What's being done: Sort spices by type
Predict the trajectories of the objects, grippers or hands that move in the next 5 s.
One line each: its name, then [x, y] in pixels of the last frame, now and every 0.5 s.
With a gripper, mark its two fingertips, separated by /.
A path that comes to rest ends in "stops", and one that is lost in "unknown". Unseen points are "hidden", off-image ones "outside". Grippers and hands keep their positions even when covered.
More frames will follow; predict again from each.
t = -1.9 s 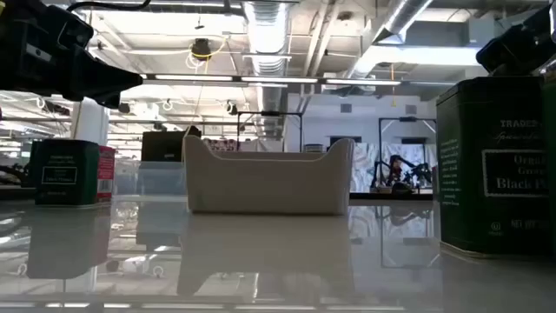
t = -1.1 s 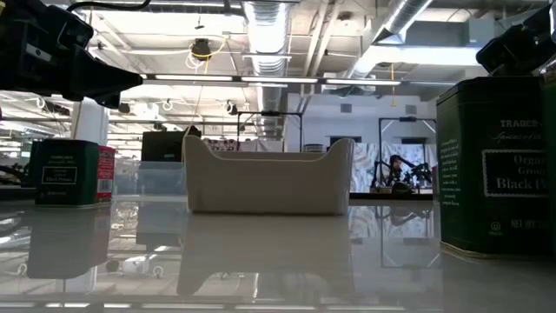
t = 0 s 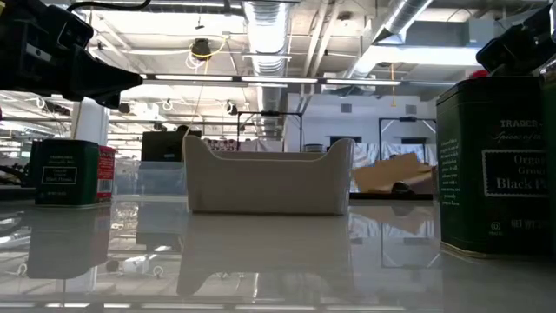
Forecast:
robot's right gripper: [443, 109]/[441, 110] [443, 109]/[441, 111] [443, 109]/[441, 110] [443, 109]/[441, 110] [443, 110]/[441, 110] [446, 104]/[444, 105] [450, 102]/[442, 106] [452, 100]/[431, 114] [450, 101]/[431, 116] [425, 50]/[420, 71] [415, 71]/[428, 87]

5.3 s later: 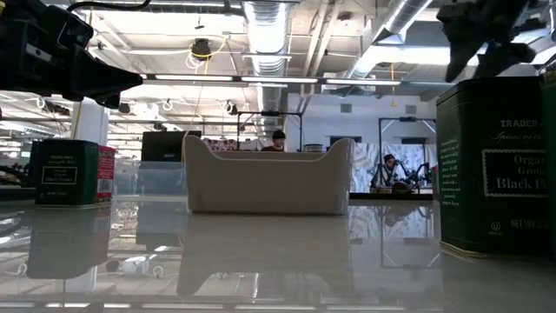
robot's right gripper: [448, 84]/[470, 94] [513, 91]/[539, 97] outside outside outside outside outside outside [511, 41]/[526, 55] outside outside

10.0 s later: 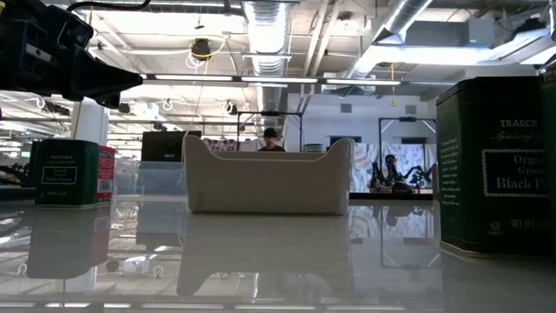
robot's right gripper: outside outside [523, 37]/[527, 45] [416, 70]/[441, 69] [400, 78]/[423, 88] [343, 86]/[354, 104] [335, 93]/[344, 112] [340, 94]/[352, 116] [339, 91]/[352, 116] [346, 80]/[360, 101] [396, 60]/[415, 83]

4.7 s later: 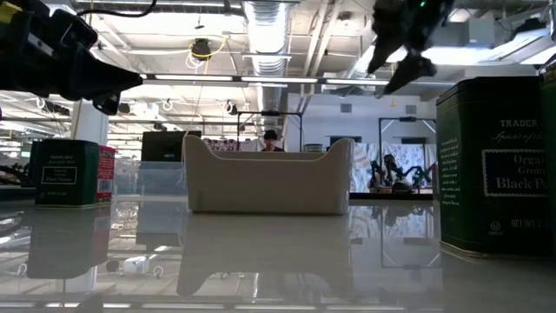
green black pepper tin: [67, 173] [67, 173] [67, 173] [67, 173] [67, 173] [67, 173] [67, 173] [63, 173] [52, 173] [36, 172] [26, 172]
robot's left gripper: [135, 87]/[135, 87] [136, 85]/[136, 85] [148, 96]/[144, 84] [143, 97]/[139, 76] [128, 98]/[125, 84] [121, 106]/[108, 93] [98, 112]/[70, 98] [97, 144]/[69, 138] [80, 144]/[52, 139] [58, 141]/[26, 133] [63, 114]/[46, 103]
robot's right gripper: [368, 74]/[385, 94] [410, 54]/[431, 75] [414, 47]/[433, 70] [412, 48]/[432, 70] [408, 47]/[427, 69] stops

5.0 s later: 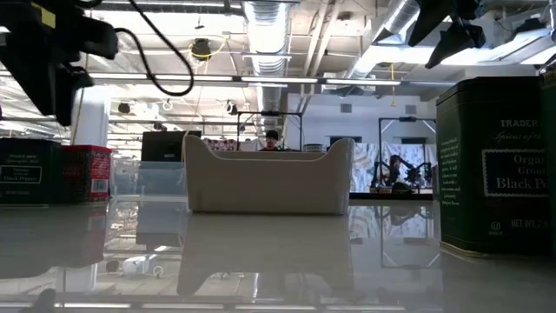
green black pepper tin: [26, 172] [26, 172] [26, 172] [26, 172] [30, 159] [77, 102] [148, 93] [175, 132] [179, 159] [180, 174] [181, 177]
robot's left gripper: [63, 114]/[46, 103] [38, 122]/[16, 114] [28, 140]/[3, 134] [27, 144]/[3, 139] [10, 134]/outside [75, 71]/[70, 62] [143, 81]/[141, 77] [171, 126]/[168, 125] [177, 157]/[173, 156] [183, 160]/[178, 160] [179, 166]/[174, 165]
robot's right gripper: [409, 47]/[426, 69] [409, 47]/[426, 69] [409, 47]/[426, 69] [410, 48]/[425, 68] [410, 48]/[425, 68] [408, 56]/[422, 74] [402, 74]/[416, 88] [397, 71]/[419, 88] stops

